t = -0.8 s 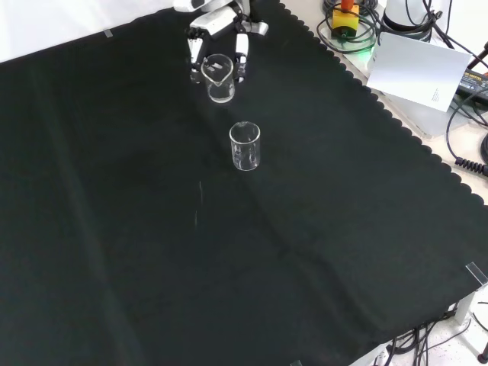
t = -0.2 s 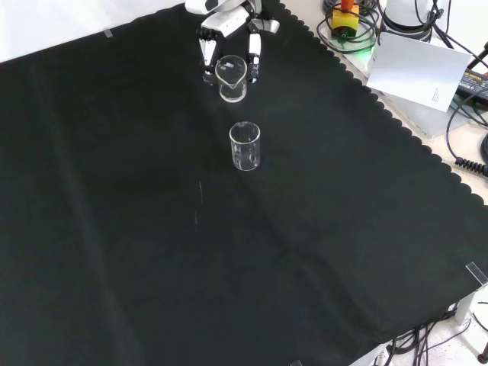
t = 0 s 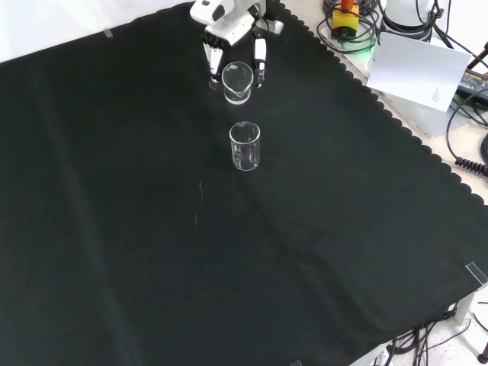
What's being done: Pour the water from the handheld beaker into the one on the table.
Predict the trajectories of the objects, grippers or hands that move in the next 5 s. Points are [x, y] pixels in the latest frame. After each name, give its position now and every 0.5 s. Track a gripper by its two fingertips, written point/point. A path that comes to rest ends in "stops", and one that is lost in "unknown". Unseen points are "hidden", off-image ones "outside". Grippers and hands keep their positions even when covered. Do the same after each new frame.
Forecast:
clear glass beaker: [237, 82] [259, 101] [244, 88] [233, 81] [234, 85] [238, 91] [242, 97] stops
black and white robot gripper: [217, 86]/[257, 84] [237, 109]/[278, 97] [222, 94]/[263, 87] [212, 86]/[252, 81] [213, 90]/[252, 85] [217, 98]/[257, 90] [221, 105]/[259, 94] [221, 106]/[259, 95] [220, 107]/[258, 96] stops

